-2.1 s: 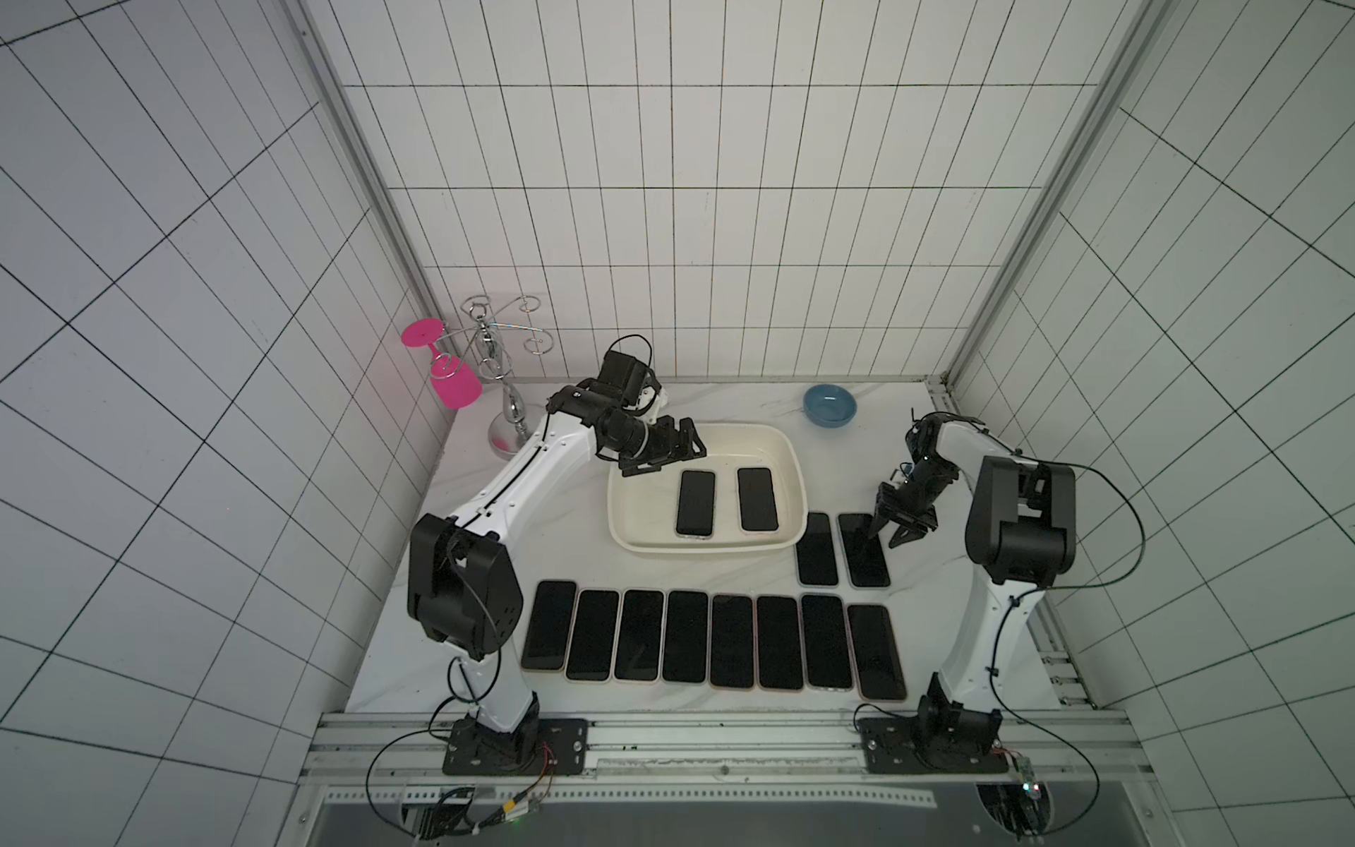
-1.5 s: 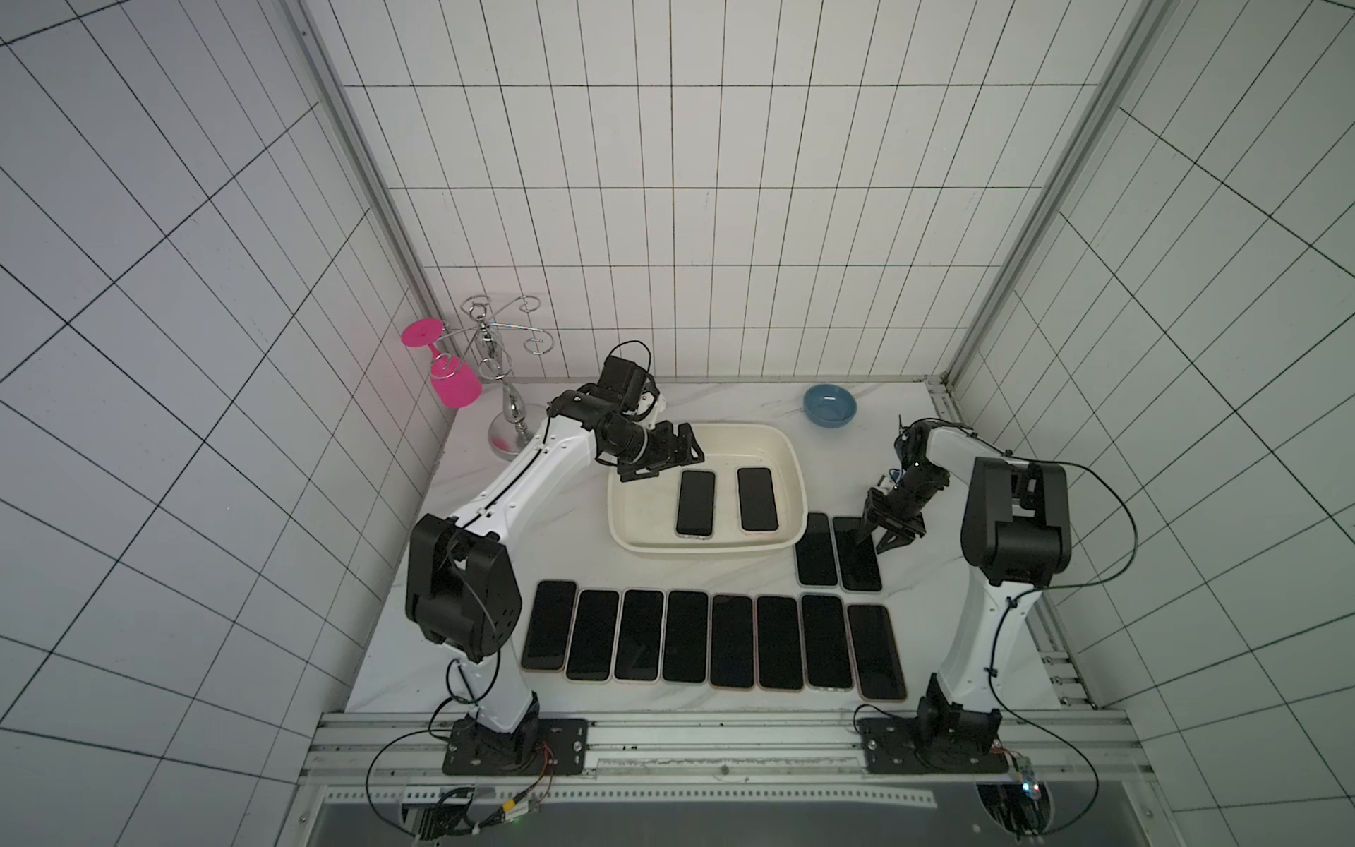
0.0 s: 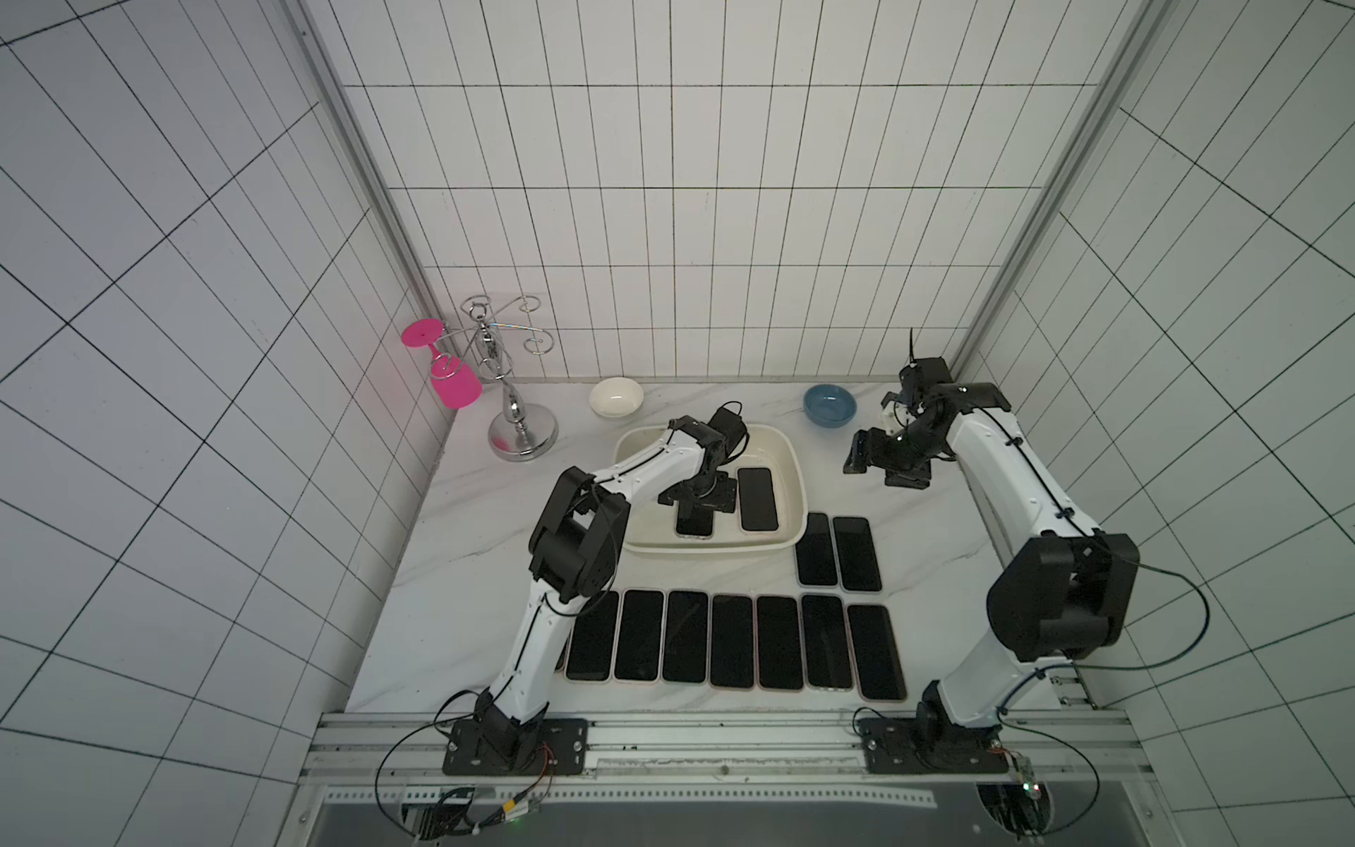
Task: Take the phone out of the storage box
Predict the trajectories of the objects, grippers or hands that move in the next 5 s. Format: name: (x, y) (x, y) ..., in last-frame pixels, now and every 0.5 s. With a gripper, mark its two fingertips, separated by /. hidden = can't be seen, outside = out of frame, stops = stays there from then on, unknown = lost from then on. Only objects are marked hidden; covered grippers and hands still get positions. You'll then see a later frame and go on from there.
black smartphone: (694, 502) (694, 502) (693, 499) (697, 494) (703, 489) (705, 491) (764, 478) (828, 464) (834, 462) (827, 468) (826, 475)
robot's left gripper: (675, 502)/(722, 509) (679, 512)/(717, 516) (676, 511)/(712, 514) (682, 489)/(721, 493) (684, 497)/(723, 501) (686, 499)/(725, 503) (684, 476)/(730, 470) (657, 463)/(700, 450) (647, 468)/(689, 453) (644, 474)/(685, 459) (643, 484)/(683, 469)
robot's right gripper: (845, 469)/(886, 481) (841, 469)/(880, 480) (815, 463)/(850, 477) (749, 452)/(772, 471) (724, 467)/(745, 484) (709, 484)/(717, 492) (745, 486)/(749, 490) (849, 460)/(854, 464) (842, 454)/(846, 457) (832, 466)/(836, 470) (829, 469)/(843, 481)

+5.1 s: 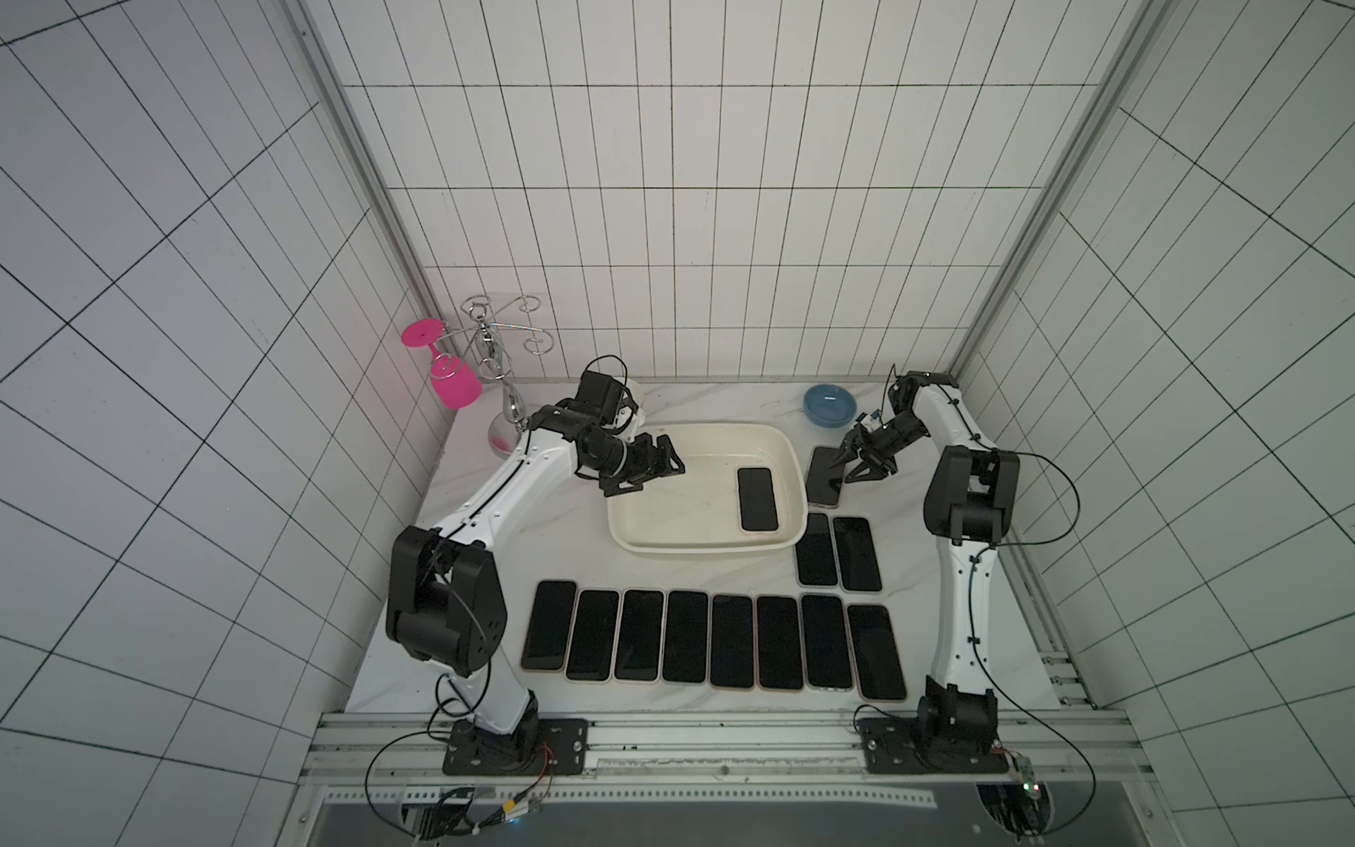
robot's left gripper: (643, 485)/(683, 470) (638, 490)/(679, 474) (632, 493)/(672, 477) (630, 499)/(671, 483) (630, 500)/(670, 483) (628, 500)/(670, 482) (613, 479)/(660, 463) (593, 481)/(643, 464) (595, 485)/(644, 467) (597, 487)/(645, 470) (619, 509)/(662, 490)
robot's right gripper: (831, 466)/(847, 480) (845, 457)/(862, 472) (833, 453)/(852, 466) (818, 454)/(837, 465) (806, 453)/(825, 464) (818, 427)/(853, 450) (751, 431)/(799, 432) (730, 484)/(778, 480) (733, 507)/(780, 502) (734, 503)/(771, 499) (731, 489)/(768, 486)

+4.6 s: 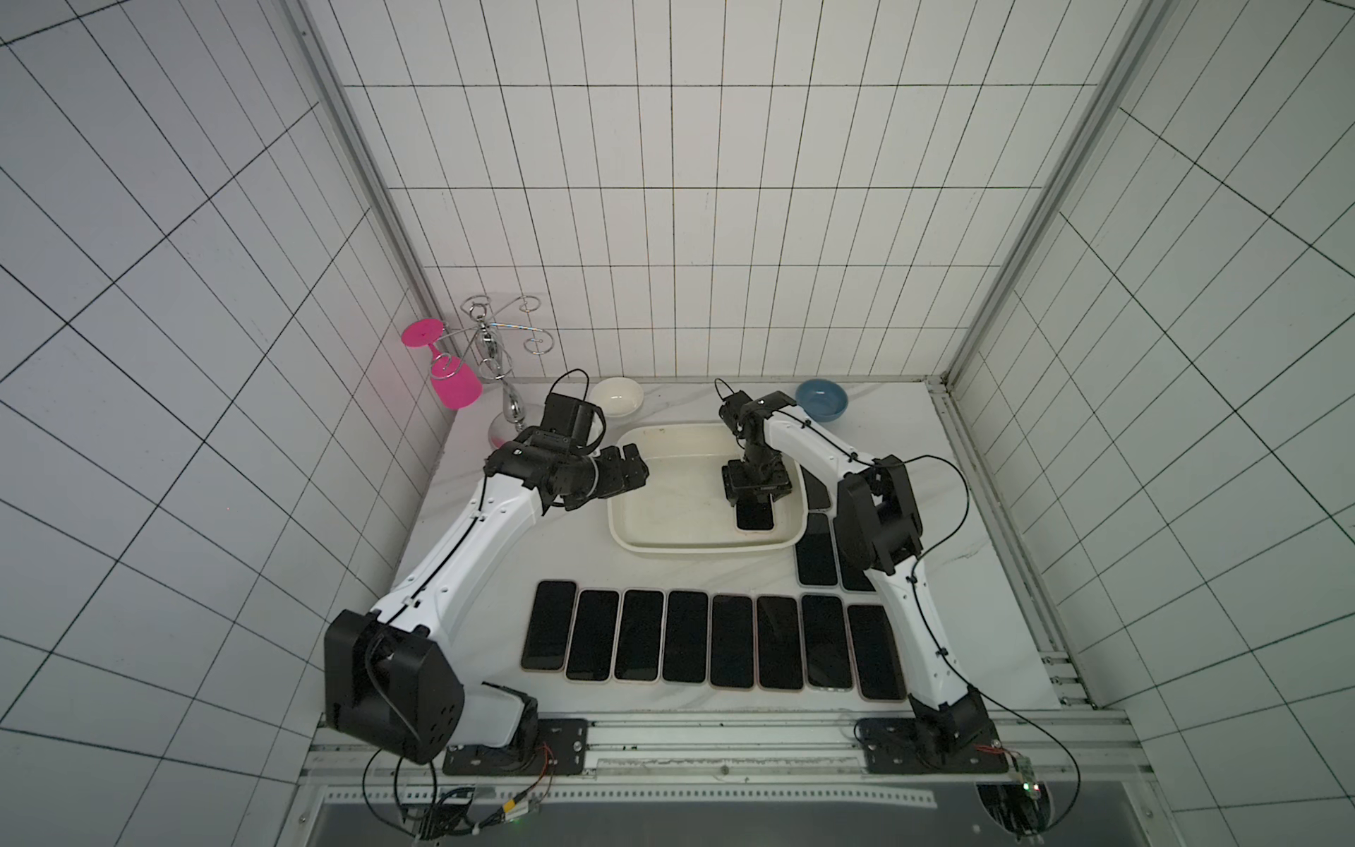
black smartphone: (754, 498) (748, 478) (737, 479) (728, 479) (718, 483) (632, 471) (575, 489) (575, 515) (575, 526) (566, 534) (557, 538)
robot's left gripper: (599, 489)/(646, 472) (629, 507)/(669, 487) (697, 522)/(731, 508) (705, 502)/(733, 490) (714, 498)/(720, 497) (650, 494)/(655, 492) (556, 516)/(563, 514) (572, 536)/(578, 534) (569, 546)/(576, 544) (547, 552)/(570, 547) (528, 540)/(564, 532)
robot's right gripper: (734, 503)/(771, 499) (729, 480)/(766, 478) (716, 478)/(753, 480) (707, 476)/(741, 483) (702, 472)/(735, 482) (730, 430)/(765, 451) (743, 462)/(779, 481) (746, 475)/(782, 492) stops

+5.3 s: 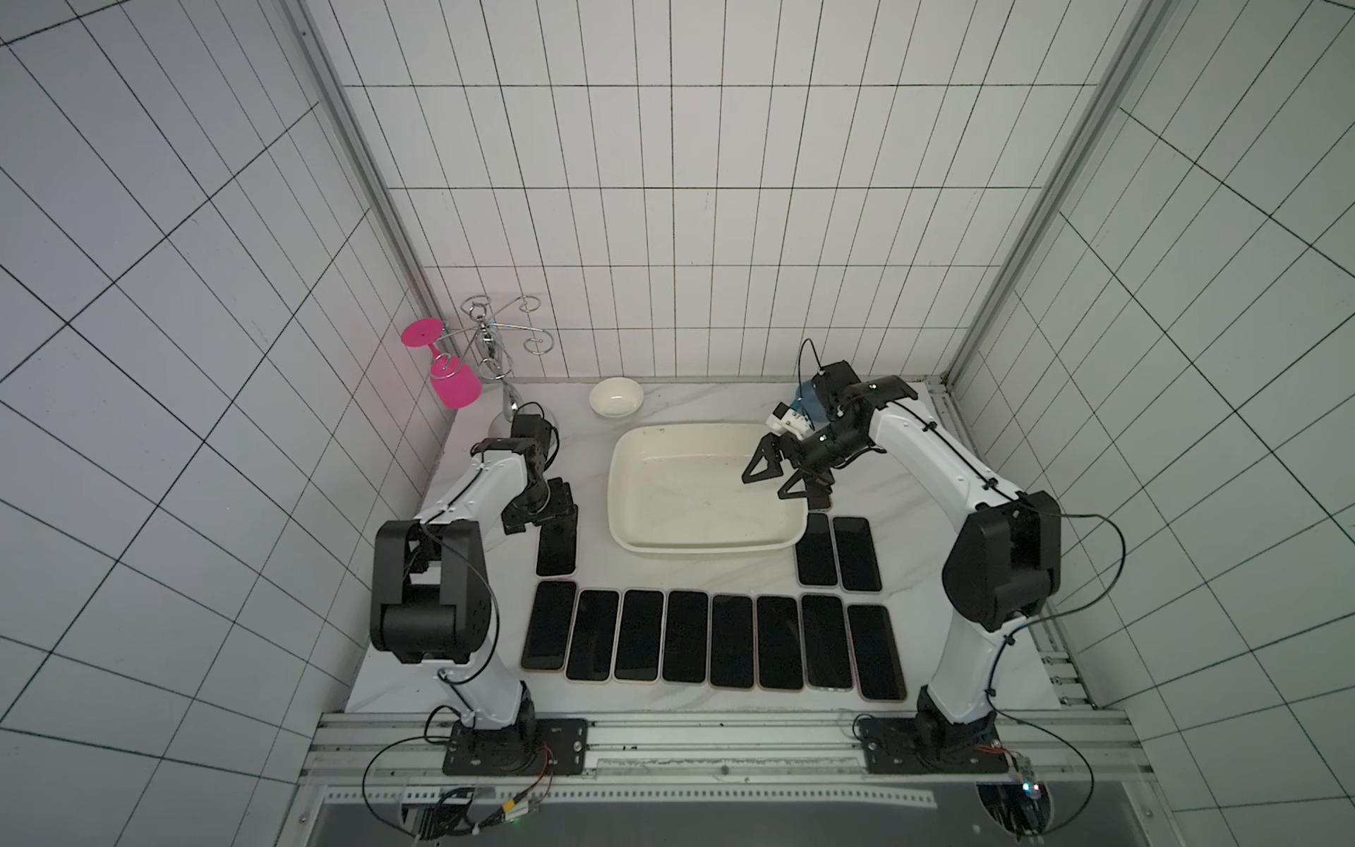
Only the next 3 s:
robot's left gripper: (525, 528)/(565, 518) (444, 473)/(496, 446) (468, 506)/(516, 481) (501, 506)/(549, 491) (495, 490)/(544, 473) stops
robot's right gripper: (745, 479)/(779, 495) (793, 462)/(838, 471) (896, 467)/(953, 481) (899, 476)/(953, 489) (895, 460)/(950, 470) (896, 489)/(949, 502) (898, 484)/(951, 498)

